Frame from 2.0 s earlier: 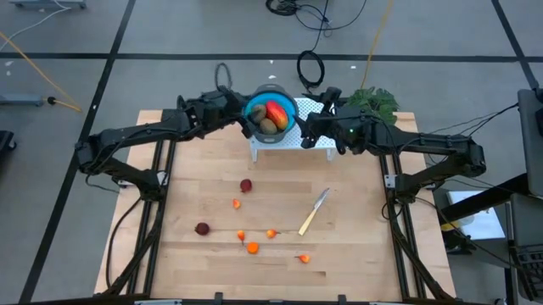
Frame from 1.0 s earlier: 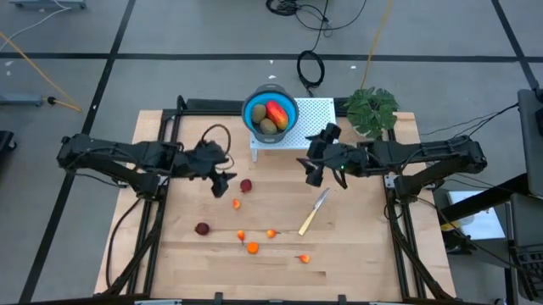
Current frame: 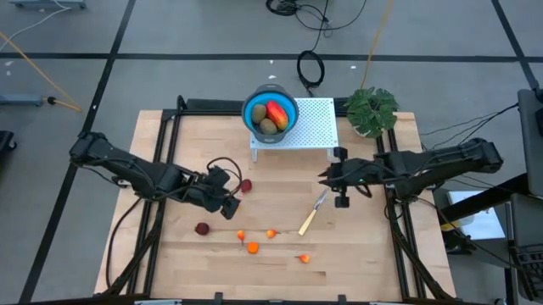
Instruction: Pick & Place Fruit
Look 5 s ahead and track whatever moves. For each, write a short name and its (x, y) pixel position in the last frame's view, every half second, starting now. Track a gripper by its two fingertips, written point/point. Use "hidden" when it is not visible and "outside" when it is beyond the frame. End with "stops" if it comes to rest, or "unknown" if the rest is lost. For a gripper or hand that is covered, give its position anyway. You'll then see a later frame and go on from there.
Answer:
dark purple plum: (202, 229) hidden hidden hidden hidden hidden hidden hidden (235, 204) (240, 195) (249, 195)
robot's left gripper: (231, 193)/(241, 202) (192, 214)/(205, 222) (194, 220)/(203, 234) (196, 220)/(204, 234) (199, 221)/(205, 236) (200, 224)/(205, 238) (203, 225)/(208, 237) (208, 227)/(213, 235) (237, 215)/(242, 223) (246, 193)/(250, 193) (255, 194)/(257, 188)
robot's right gripper: (319, 181)/(319, 176) (332, 185)/(332, 185) stops

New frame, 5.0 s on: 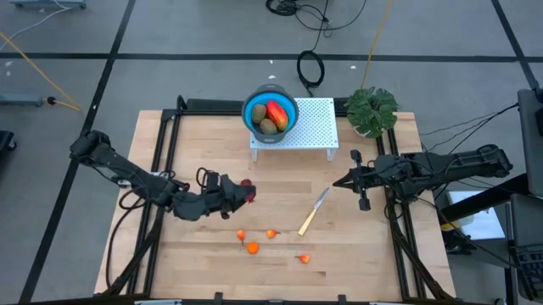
dark purple plum: (249, 195) (249, 191) (254, 149) (260, 117) (274, 105) (274, 106) (271, 107) (268, 108) (266, 111) stops
robot's left gripper: (255, 194)/(257, 188) (255, 185)/(258, 187) (259, 145)/(265, 149) (261, 107)/(269, 114) (278, 97)/(285, 106) (273, 99)/(281, 107) (271, 104)/(278, 113) (265, 105)/(273, 112) (264, 104)/(274, 114) (263, 110)/(274, 120) (265, 155)/(273, 164)
robot's right gripper: (333, 185)/(333, 184) (333, 185)/(333, 184) (333, 184)/(333, 184) (334, 173)/(334, 173) (341, 157)/(341, 157) (347, 158)/(347, 158) stops

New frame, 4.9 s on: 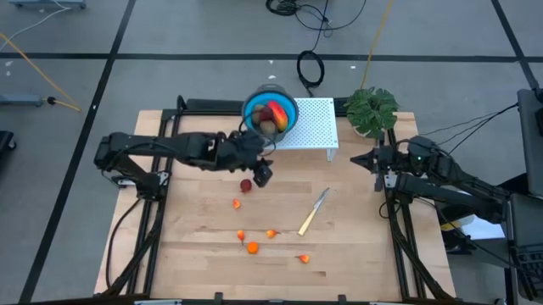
dark red plum: (246, 186) (246, 186) hidden hidden hidden hidden hidden hidden hidden hidden (286, 185)
robot's left gripper: (265, 150)/(273, 160) (268, 171)/(275, 180) (257, 182)/(265, 190) (247, 190)/(255, 197) (237, 181)/(254, 191) (236, 181)/(253, 193) (236, 181)/(253, 192) (238, 181)/(253, 191) (241, 189)/(250, 195) (269, 186)/(276, 193) (299, 180)/(299, 192)

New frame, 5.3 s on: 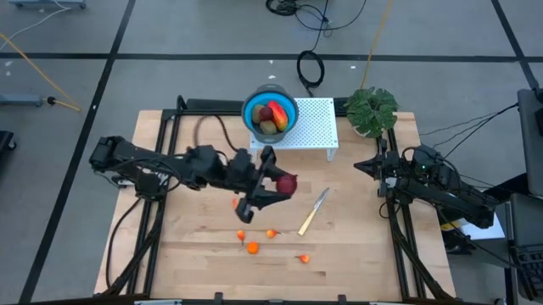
dark red plum: (287, 185) (262, 197) (273, 167) (279, 152) (286, 137) (279, 119) (269, 104) (261, 107) (259, 113) (262, 118) (263, 121)
robot's left gripper: (296, 180)/(291, 195) (273, 190)/(263, 211) (284, 159)/(278, 177) (283, 122)/(279, 122) (292, 130)/(297, 133) (284, 117)/(292, 120) (268, 96)/(278, 103) (257, 100)/(266, 108) (254, 110)/(263, 119) (262, 118)/(269, 127) (262, 116)/(269, 125)

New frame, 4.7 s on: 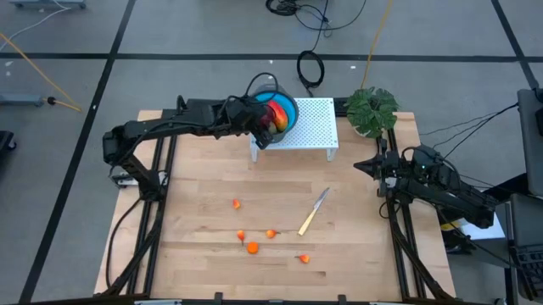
robot's left gripper: (263, 116)/(270, 125) (259, 118)/(266, 127) (258, 112)/(267, 125) (262, 128)/(273, 141) (250, 175)/(264, 181) (234, 200)/(251, 201) (225, 204)/(242, 205) (224, 205)/(239, 205) (229, 207)/(243, 206) (233, 205)/(239, 204) (242, 189)/(247, 190)

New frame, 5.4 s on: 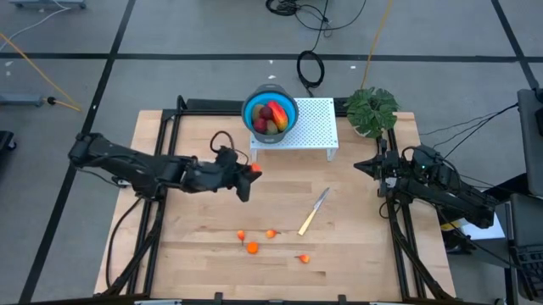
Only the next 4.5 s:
small red-orange fruit: (255, 169) (264, 182) (240, 208) (255, 180) (267, 155) (267, 135) (263, 108) (258, 108) (256, 108) hidden
robot's left gripper: (259, 168)/(263, 172) (271, 181)/(270, 190) (249, 207)/(242, 218) (260, 192)/(255, 202) (272, 153)/(274, 158) (272, 135)/(275, 139) (265, 108)/(270, 113) (256, 109)/(261, 113) (255, 111)/(261, 114) (253, 106)/(262, 113)

